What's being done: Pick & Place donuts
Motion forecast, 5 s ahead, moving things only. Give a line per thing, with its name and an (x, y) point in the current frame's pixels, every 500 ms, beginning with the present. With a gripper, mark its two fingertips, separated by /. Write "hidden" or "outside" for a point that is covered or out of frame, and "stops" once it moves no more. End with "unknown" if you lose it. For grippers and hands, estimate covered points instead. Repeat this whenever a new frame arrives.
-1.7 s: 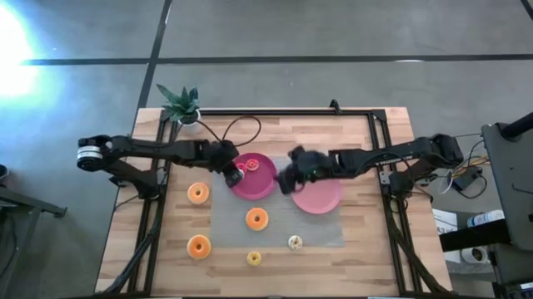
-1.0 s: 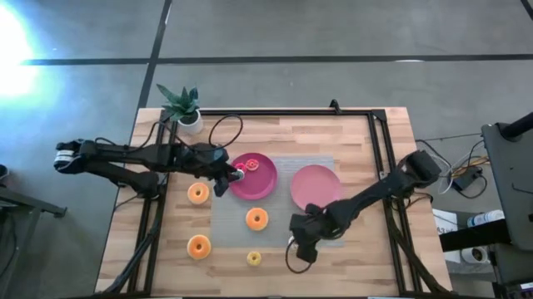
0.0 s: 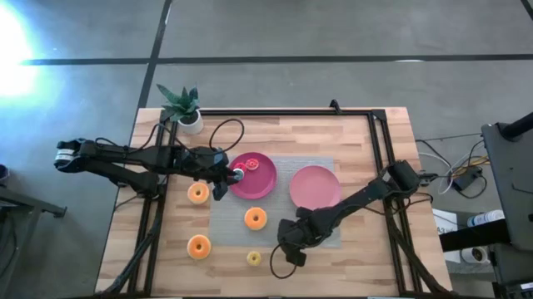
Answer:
small yellow donut: (254, 258) (254, 258) (254, 258) (254, 258) (254, 258) (254, 258) (254, 258) (254, 258) hidden (255, 195) (260, 188)
robot's left gripper: (236, 175)/(238, 181) (229, 169)/(231, 175) (224, 168)/(227, 173) (220, 172)/(223, 177) (223, 197)/(224, 203) (236, 220)/(237, 226) (248, 248)/(247, 254) (252, 252)/(252, 258) (253, 256)/(253, 260) (251, 210)/(251, 210) (263, 175)/(263, 176)
robot's right gripper: (292, 239)/(293, 239) (270, 180)/(271, 180) (264, 167)/(266, 165) (263, 165)/(267, 156) (275, 195)/(279, 186) (301, 202)/(305, 194) (311, 204)/(314, 195) (311, 205)/(315, 197) (311, 204)/(315, 196) (308, 198)/(313, 190) (309, 196)/(314, 188)

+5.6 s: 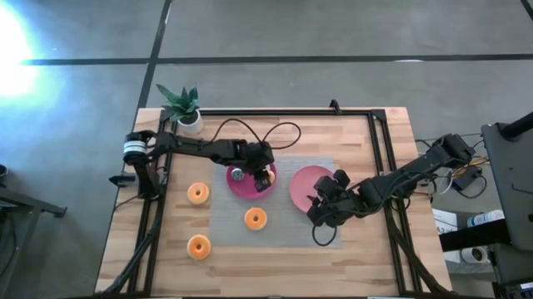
small yellow donut: (268, 176) (268, 179) (269, 179) (267, 177) (253, 190) (255, 190) (255, 190) hidden hidden hidden (257, 196)
robot's left gripper: (265, 169)/(268, 175) (266, 171)/(268, 178) (268, 171)/(270, 178) (265, 172)/(267, 179) (256, 170)/(258, 177) (250, 181)/(252, 188) (252, 184)/(251, 191) (254, 189)/(252, 196) (253, 191)/(252, 193) (256, 199)/(256, 199) (256, 196)/(256, 196)
robot's right gripper: (308, 196)/(314, 189) (292, 185)/(295, 183) (275, 180)/(275, 180) (271, 179)/(272, 178) (276, 176)/(278, 175) (280, 174)/(284, 172) (280, 175)/(284, 172) (280, 174)/(285, 171) (282, 175)/(287, 172) (278, 185)/(280, 180) (274, 194)/(273, 185)

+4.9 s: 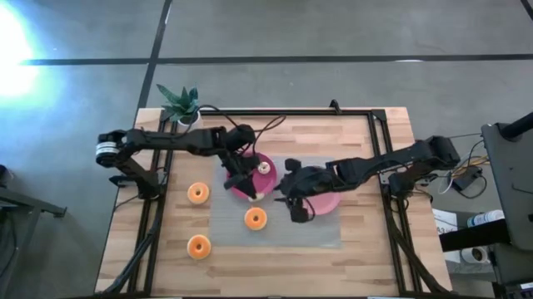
small yellow donut: (257, 196) (260, 195) (262, 194) (262, 193) (264, 189) (265, 184) hidden hidden hidden hidden hidden
robot's left gripper: (255, 197)/(255, 197) (263, 193)/(263, 193) (263, 192)/(263, 192) (264, 191)/(264, 191) (265, 187)/(265, 187) (245, 166)/(247, 172) (233, 167)/(237, 174) (231, 166)/(235, 174) stops
robot's right gripper: (274, 198)/(274, 190) (269, 194)/(269, 181) (271, 195)/(270, 182) (267, 199)/(265, 187) (267, 191)/(267, 191) (270, 181)/(270, 180) (262, 187)/(262, 186) (265, 180)/(266, 179) (263, 185)/(264, 183) (269, 179)/(273, 173) (265, 173)/(269, 164)

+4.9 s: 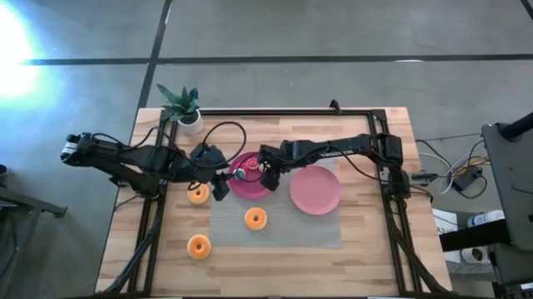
large donut with pink icing: (256, 218) (256, 218) (256, 218) (256, 218) (256, 218) (265, 205) (269, 200) (271, 200) (273, 199) (275, 200) (278, 200)
robot's left gripper: (229, 166)/(234, 174) (219, 192)/(221, 200) (247, 222)/(245, 230) (256, 223)/(253, 230) (256, 224)/(256, 225) (264, 213)/(264, 213) (268, 205)/(268, 205) (271, 202)/(271, 202) (274, 205)/(274, 205) (274, 204)/(274, 204) (278, 199)/(277, 201)
robot's right gripper: (269, 173)/(274, 164) (269, 196)/(266, 185) (291, 192)/(292, 180) (309, 194)/(313, 183) (310, 195)/(313, 184) (304, 205)/(303, 192) (290, 199)/(287, 187) (286, 202)/(283, 190) (281, 205)/(278, 194) (282, 206)/(278, 195) (283, 205)/(282, 202)

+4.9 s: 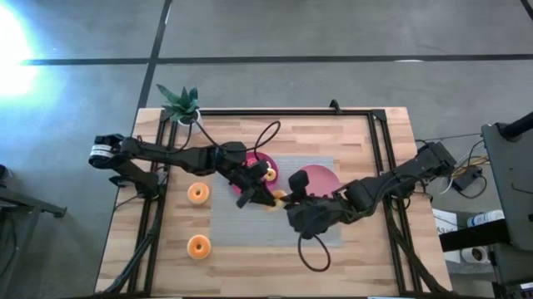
large donut with pink icing: (277, 200) hidden hidden (317, 174) (322, 173) (323, 172) (323, 171) (323, 171) (323, 171) hidden hidden
large donut with chocolate icing: (199, 247) (199, 247) (199, 247) (199, 247) (199, 247) (199, 247) (199, 247) (198, 246) (197, 246) (203, 241) (218, 228)
robot's left gripper: (276, 201)/(276, 202) (271, 192)/(272, 196) (258, 200)/(258, 206) (238, 200)/(239, 207) (228, 205)/(230, 211) (200, 225)/(201, 232) (197, 256)/(197, 263) (199, 254)/(200, 260) (201, 250)/(202, 255) (200, 251)/(200, 251) (228, 225)/(228, 225)
robot's right gripper: (282, 205)/(280, 201) (309, 196)/(309, 194) (314, 181)/(314, 180) (319, 173)/(320, 172) (326, 171)/(333, 165) (316, 160)/(321, 150) (311, 167)/(314, 156) (309, 168)/(312, 157) (308, 172)/(311, 160) (301, 173)/(304, 161) (276, 195)/(274, 180)

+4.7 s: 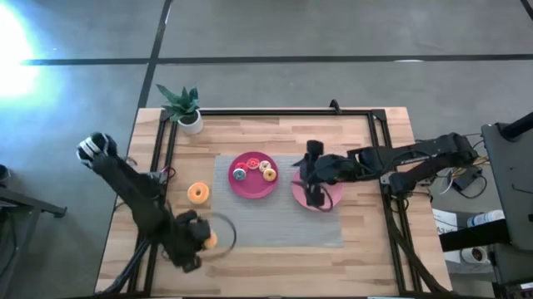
large donut with chocolate icing: (206, 239) (226, 221) (242, 206) (243, 207) (245, 208) (277, 193) hidden (322, 191) (327, 193) stops
robot's left gripper: (206, 248)/(206, 248) (231, 216)/(231, 216) (239, 209)/(239, 209) (240, 210)/(240, 210) (241, 210)/(241, 210) (241, 195)/(243, 203) (236, 199)/(238, 207) (232, 196)/(235, 204) (229, 195)/(233, 204) (208, 191)/(214, 199) (197, 192)/(203, 200)
robot's right gripper: (292, 180)/(293, 166) (268, 200)/(265, 184) (256, 210)/(251, 195) (251, 214)/(246, 200) (250, 209)/(247, 202) (284, 192)/(284, 191) (322, 177)/(323, 176) (326, 190)/(328, 190) (332, 191)/(337, 189) (334, 187)/(340, 181) (328, 179)/(334, 173)

